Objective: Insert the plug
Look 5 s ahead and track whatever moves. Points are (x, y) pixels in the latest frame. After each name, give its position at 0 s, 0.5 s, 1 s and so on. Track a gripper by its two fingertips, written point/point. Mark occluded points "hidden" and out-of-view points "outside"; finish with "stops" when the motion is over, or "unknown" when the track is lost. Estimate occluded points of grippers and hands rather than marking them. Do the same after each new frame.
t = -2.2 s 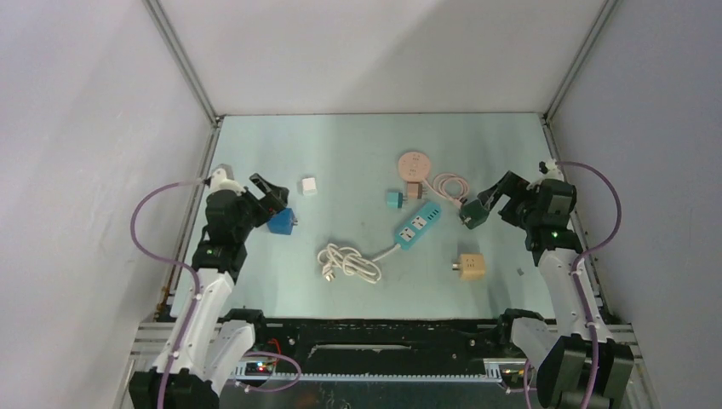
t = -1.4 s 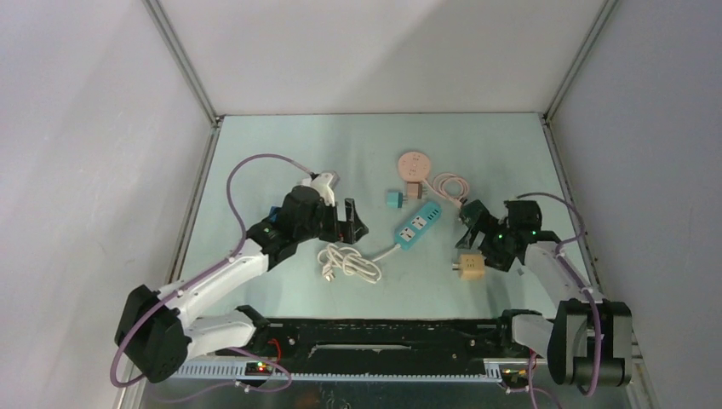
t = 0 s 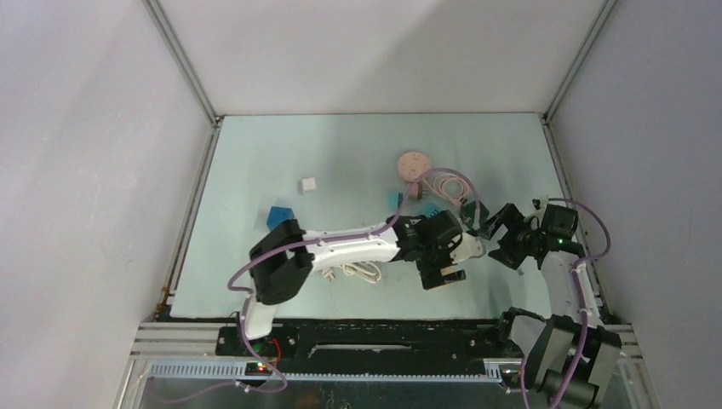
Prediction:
orange cube plug adapter: (447, 271) hidden (403, 219) (377, 226) (371, 232) (379, 233) (412, 219) (439, 209) (444, 210) (439, 216) (435, 221)
robot's left gripper: (432, 252)/(439, 283) (431, 266)/(435, 285) (392, 220)/(404, 237) (362, 229)/(376, 246) (362, 231)/(375, 249) (354, 225)/(373, 250) (347, 209)/(374, 228) (347, 210)/(375, 226) (372, 222)/(398, 233) (399, 235)/(420, 243) (411, 255)/(428, 260)
robot's right gripper: (471, 231)/(488, 252) (473, 230)/(488, 252) (449, 229)/(468, 242) (390, 225)/(408, 226) (362, 236)/(380, 238) (363, 238)/(374, 239) (419, 215)/(433, 213) (442, 207)/(457, 203) (448, 220)/(463, 222) (443, 231)/(457, 236) (424, 219)/(439, 222)

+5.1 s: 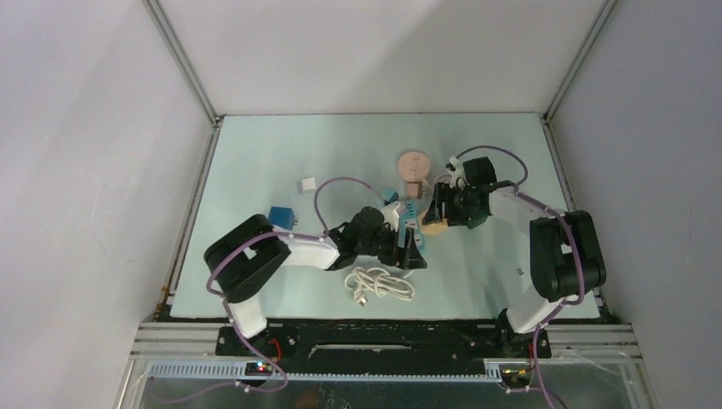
orange cube plug adapter: (433, 223) (433, 219) (427, 221) (418, 235) (405, 256) (398, 265) (395, 265) (392, 254) (387, 234) stops
robot's left gripper: (408, 258)/(426, 263) (379, 212)/(400, 227) (364, 213)/(383, 238) (378, 229)/(386, 260) (388, 240)/(386, 276) (393, 253)/(392, 282) (397, 258)/(395, 285) (397, 258)/(396, 278) (381, 227)/(388, 249) (374, 219)/(382, 241) (373, 221)/(382, 242)
robot's right gripper: (425, 221)/(440, 223) (430, 217)/(445, 216) (428, 219)/(434, 218) (417, 245)/(425, 234) (405, 276)/(408, 256) (399, 278)/(402, 256) (395, 280)/(398, 259) (395, 277)/(403, 247) (407, 223)/(428, 214) (379, 229)/(399, 226) (370, 226)/(384, 226)

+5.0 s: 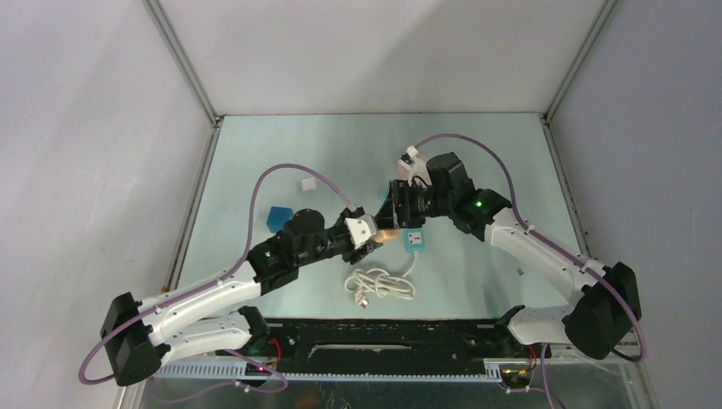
orange cube plug adapter: (385, 232) (383, 232) (385, 247) (386, 256) (392, 252) (402, 244) (412, 237) (424, 226) (436, 224) (431, 234) (419, 230)
robot's left gripper: (373, 221)/(382, 242) (374, 221)/(382, 243) (380, 238)/(384, 262) (383, 247)/(385, 271) (383, 247)/(385, 271) (363, 213)/(382, 244) (339, 203)/(364, 217) (346, 208)/(369, 221) (356, 222)/(377, 228) (349, 219)/(371, 225) (346, 219)/(368, 227)
robot's right gripper: (370, 226)/(383, 226) (382, 226)/(403, 219) (414, 264)/(421, 224) (393, 276)/(392, 234) (387, 267)/(386, 245) (410, 237)/(418, 216) (420, 239)/(424, 221) (421, 233)/(425, 216) (442, 219)/(457, 218) (417, 237)/(432, 234) (418, 228)/(430, 221)

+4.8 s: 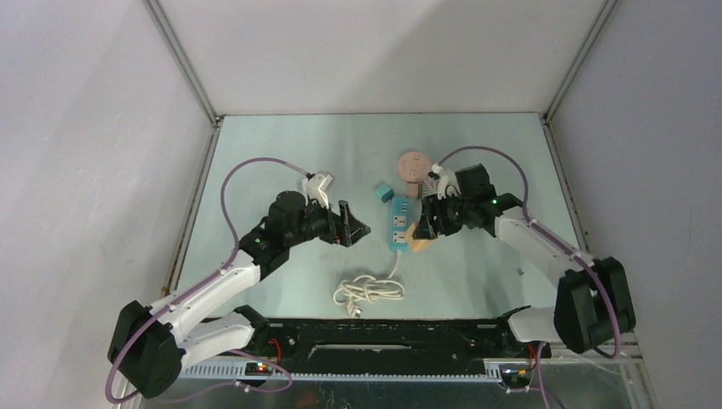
orange cube plug adapter: (419, 236) (419, 216) (420, 214) (407, 225) (406, 227) (407, 224) (423, 214) (450, 207) (457, 208) (448, 212) (437, 220)
teal power strip with white cord: (399, 224) (399, 224) (399, 224) (399, 224) (399, 224) (399, 224) (399, 224) (399, 224) (406, 227) (423, 235) (423, 235)
robot's left gripper: (347, 221)/(369, 228) (340, 211)/(362, 223) (334, 208)/(357, 223) (334, 212)/(356, 226) (336, 218)/(359, 230) (330, 214)/(354, 225) (355, 236)/(379, 242) (382, 220)/(406, 225) (401, 215)/(423, 221) (416, 218)/(437, 228) (345, 192)/(370, 199)
robot's right gripper: (415, 235)/(429, 230) (420, 219)/(429, 206) (424, 219)/(426, 203) (410, 229)/(415, 214) (405, 232)/(412, 216) (404, 229)/(408, 211) (422, 211)/(434, 198) (453, 206)/(472, 197) (453, 209)/(471, 200) (447, 215)/(463, 204) (434, 220)/(448, 209)

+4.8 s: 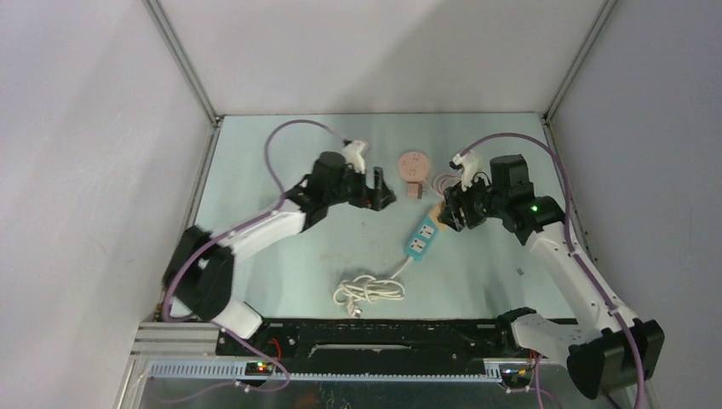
orange cube plug adapter: (441, 217) (430, 225) (426, 224) (424, 225) (424, 225) (424, 226) (423, 227) (421, 227) (417, 224) stops
robot's left gripper: (373, 192)/(396, 198) (315, 196)/(341, 204) (301, 210)/(329, 219) stops
robot's right gripper: (440, 217)/(455, 206) (429, 225)/(440, 213) (425, 224)/(435, 211) (422, 226)/(432, 213) (423, 227)/(433, 213) (422, 228)/(431, 214) (421, 230)/(431, 216) (421, 232)/(431, 218) (415, 229)/(427, 216) stops

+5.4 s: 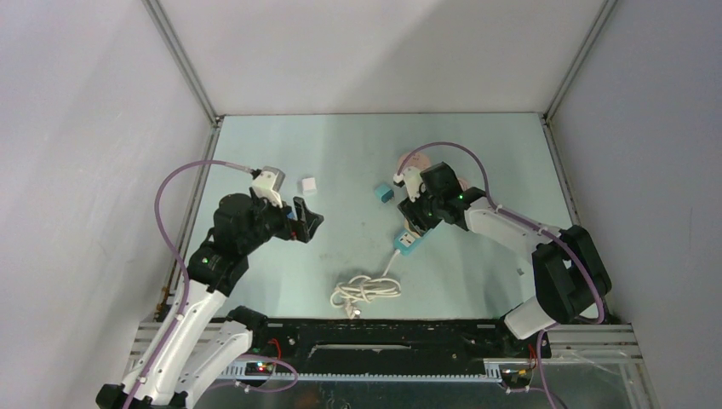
robot's left gripper: (293, 208)/(321, 216) (294, 207)/(322, 214) (311, 211)/(337, 214) (390, 206)/(409, 211) (404, 211)/(419, 214) (412, 212)/(419, 213) (412, 213)/(418, 214) (407, 212)/(420, 215) (402, 215)/(421, 219) (404, 220)/(421, 224) (406, 221)/(422, 225)
robot's right gripper: (413, 231)/(425, 218) (420, 250)/(442, 228) (433, 218)/(461, 207) (428, 214)/(449, 217) (423, 216)/(436, 221) (425, 213)/(432, 215) (426, 214)/(432, 215) (425, 218)/(438, 220) (426, 216)/(443, 222) (425, 221)/(438, 227) (425, 219)/(432, 223)

